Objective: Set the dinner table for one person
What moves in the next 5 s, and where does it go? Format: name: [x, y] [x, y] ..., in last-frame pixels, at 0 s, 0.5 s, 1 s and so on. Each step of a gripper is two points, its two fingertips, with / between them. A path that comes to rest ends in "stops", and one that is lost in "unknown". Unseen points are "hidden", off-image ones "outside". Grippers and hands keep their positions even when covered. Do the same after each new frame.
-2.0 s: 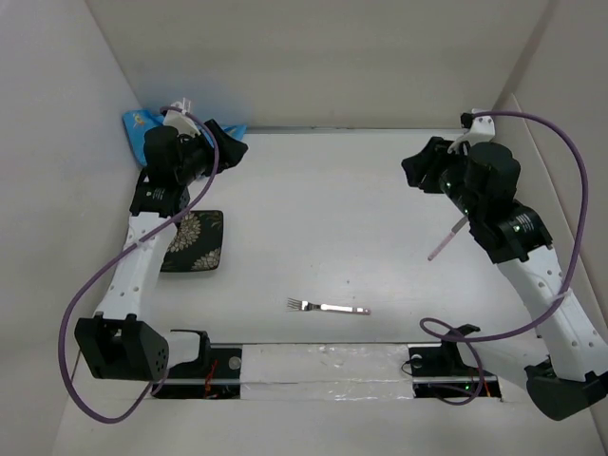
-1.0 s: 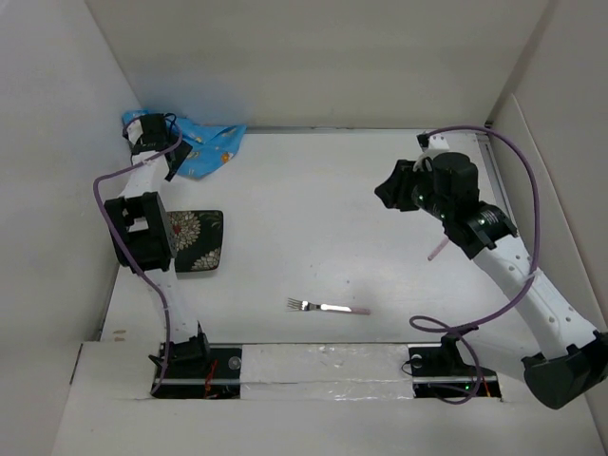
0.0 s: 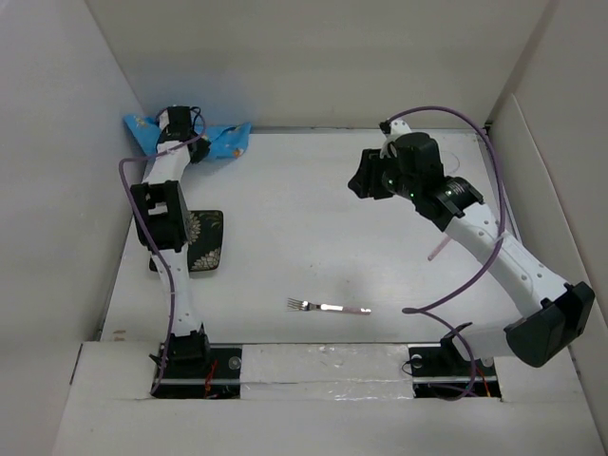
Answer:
blue patterned placemat: [188, 139] [302, 122] [321, 206] [320, 205] [320, 205] [320, 206] [320, 204] [322, 187] [322, 161] [324, 174] [338, 189]
robot's left gripper: [206, 154]/[208, 152] [268, 74]/[270, 72] [310, 160]/[319, 156] [290, 161]/[296, 161] [326, 219]/[345, 225] [333, 230]/[348, 235] [335, 240]/[337, 241] [282, 159]/[285, 159] [213, 95]/[217, 95] [237, 142]/[240, 141] [258, 185]/[261, 184]
robot's right gripper: [348, 183]/[361, 182] [351, 162]/[375, 161] [370, 190]/[388, 192] [372, 208]/[384, 211] [368, 201]/[379, 207] [361, 196]/[369, 201] [364, 198]/[364, 198] [377, 154]/[377, 154] [432, 105]/[432, 105] [419, 105]/[419, 105] [392, 155]/[393, 156]

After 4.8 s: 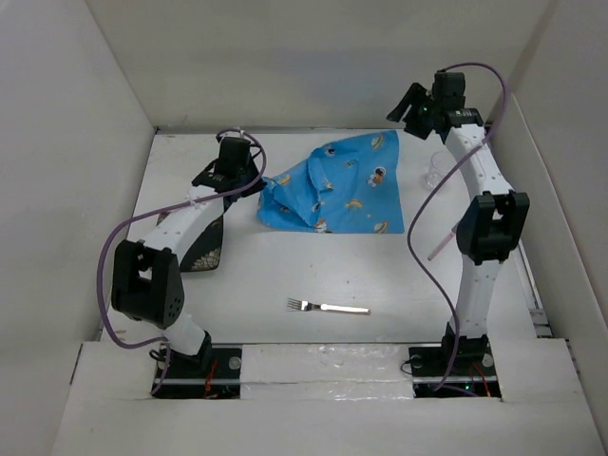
blue patterned placemat: [338, 188] [336, 190] [336, 190] [335, 190] [327, 166] [345, 148] [336, 142] [319, 139] [322, 164] [323, 198] [324, 211]
robot's left gripper: [259, 184]/[262, 183] [253, 181]/[255, 180] [258, 185]/[260, 184] [256, 191]/[259, 190] [256, 168]/[258, 167] [200, 87]/[201, 85] [211, 100]/[211, 98] [210, 79]/[210, 77] [235, 202]/[235, 200] [235, 231]/[236, 229] [230, 243]/[231, 241]
robot's right gripper: [387, 117]/[402, 127] [398, 203]/[408, 208] [402, 228]/[411, 233] [399, 230]/[403, 232] [404, 218]/[404, 218] [484, 78]/[484, 78] [440, 78]/[440, 78] [433, 69]/[433, 69] [415, 205]/[415, 205] [422, 236]/[422, 236] [424, 246]/[424, 246]

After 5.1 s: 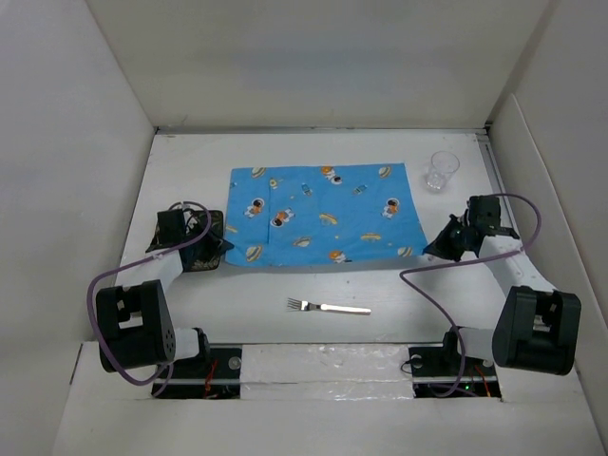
dark floral square plate: [188, 241] [188, 241] [188, 241] [188, 241] [188, 241] [188, 241] [183, 246] [231, 197] [309, 207] [330, 213] [325, 216]
robot's left gripper: [230, 246]/[231, 244] [222, 241]/[227, 235] [215, 167]/[217, 166] [210, 131]/[220, 128] [243, 177]/[256, 175] [249, 179]/[263, 178] [243, 179]/[257, 178] [228, 131]/[255, 129] [260, 144]/[283, 142] [266, 153]/[287, 150] [267, 157]/[288, 154]
robot's right gripper: [425, 249]/[425, 249] [421, 247]/[431, 254] [348, 211]/[348, 211] [232, 229]/[241, 230] [211, 237]/[221, 238] [211, 246]/[220, 248] [207, 250]/[207, 250] [251, 211]/[251, 211] [361, 200]/[361, 200] [355, 213]/[355, 213] [350, 220]/[350, 220]

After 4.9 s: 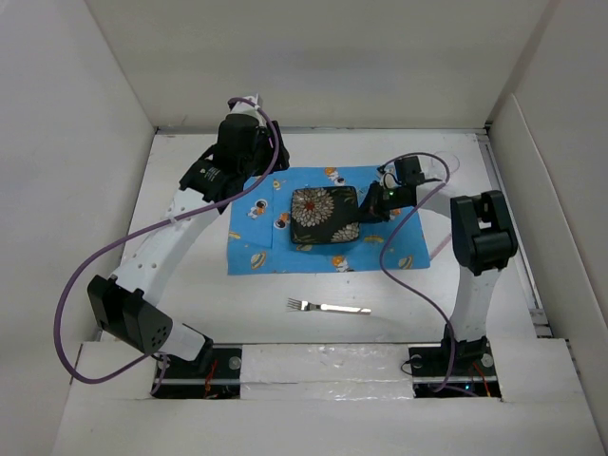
clear drinking glass: [442, 171] [442, 171] [442, 171] [442, 171] [440, 160] [397, 160] [394, 170] stops
pink-handled knife: [452, 235] [452, 235] [452, 235] [452, 235] [452, 235] [452, 235] [452, 235] [452, 235] [452, 235] [452, 235] [449, 188]
robot's left gripper: [267, 157]/[288, 154] [268, 157]/[289, 155] [279, 152]/[281, 152] [278, 171]/[288, 170] [276, 168]/[286, 168] [276, 170]/[286, 170] [272, 176]/[282, 175] [271, 177]/[281, 177] [272, 189]/[278, 189] [268, 196]/[275, 196] [267, 197]/[274, 197]
robot's right gripper: [350, 219]/[350, 219] [348, 215]/[355, 221] [408, 167]/[408, 167] [457, 165]/[464, 172] [459, 170]/[459, 170] [411, 162]/[411, 162] [410, 170]/[410, 170] [406, 161]/[415, 165] [454, 218]/[459, 223] [444, 238]/[451, 243] [459, 217]/[459, 217]

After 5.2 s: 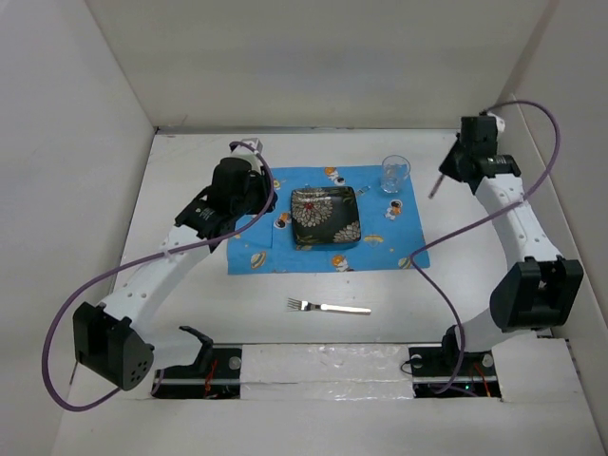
pink-handled knife: [447, 166] [371, 192] [371, 218] stops
pink-handled fork: [329, 307] [329, 307] [329, 307] [329, 307] [329, 307] [329, 309] [310, 310] [264, 214] [266, 219] stops
robot's left gripper: [269, 196]/[276, 196] [273, 195]/[280, 195] [273, 196]/[281, 195] [274, 195]/[281, 195] [274, 164]/[279, 164] [259, 132]/[266, 132] [254, 142]/[261, 141] [229, 129]/[240, 128] [244, 152]/[255, 152] [243, 153]/[255, 153] [232, 125]/[259, 122]
robot's right gripper: [446, 169]/[446, 169] [373, 212]/[373, 212] [374, 225]/[374, 225] [377, 222]/[380, 222] [331, 292]/[342, 284] [330, 316]/[342, 306] [316, 314]/[316, 314] [264, 220]/[264, 220] [268, 223]/[268, 223] [262, 223]/[270, 224] [297, 166]/[297, 166]

